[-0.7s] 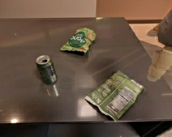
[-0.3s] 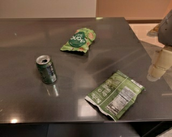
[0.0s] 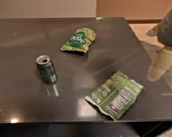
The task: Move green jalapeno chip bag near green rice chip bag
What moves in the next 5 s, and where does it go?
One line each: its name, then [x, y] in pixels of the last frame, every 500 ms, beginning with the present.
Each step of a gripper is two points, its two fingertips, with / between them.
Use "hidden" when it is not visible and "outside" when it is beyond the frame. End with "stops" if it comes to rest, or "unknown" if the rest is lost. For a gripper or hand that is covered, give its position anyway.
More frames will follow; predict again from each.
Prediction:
green Kettle jalapeno chip bag: [115, 95] [115, 95] [115, 95] [115, 95] [115, 95] [115, 94] [115, 93] [115, 87] [115, 75] [112, 62] [108, 52]
robot gripper: [147, 35]/[151, 79] [142, 40]/[150, 84] [137, 47]/[146, 89] [131, 55]/[141, 94] [126, 60]/[136, 99] [127, 67]/[134, 96] [128, 73]/[132, 93] [128, 73]/[130, 86] [126, 61]/[127, 71] [122, 49]/[123, 56] [118, 40]/[118, 47]

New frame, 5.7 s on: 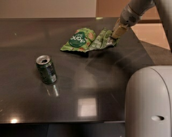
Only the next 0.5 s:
green Kettle jalapeno chip bag: [104, 41] [105, 45]
robot gripper: [113, 31]/[113, 37] [112, 24]/[112, 34]

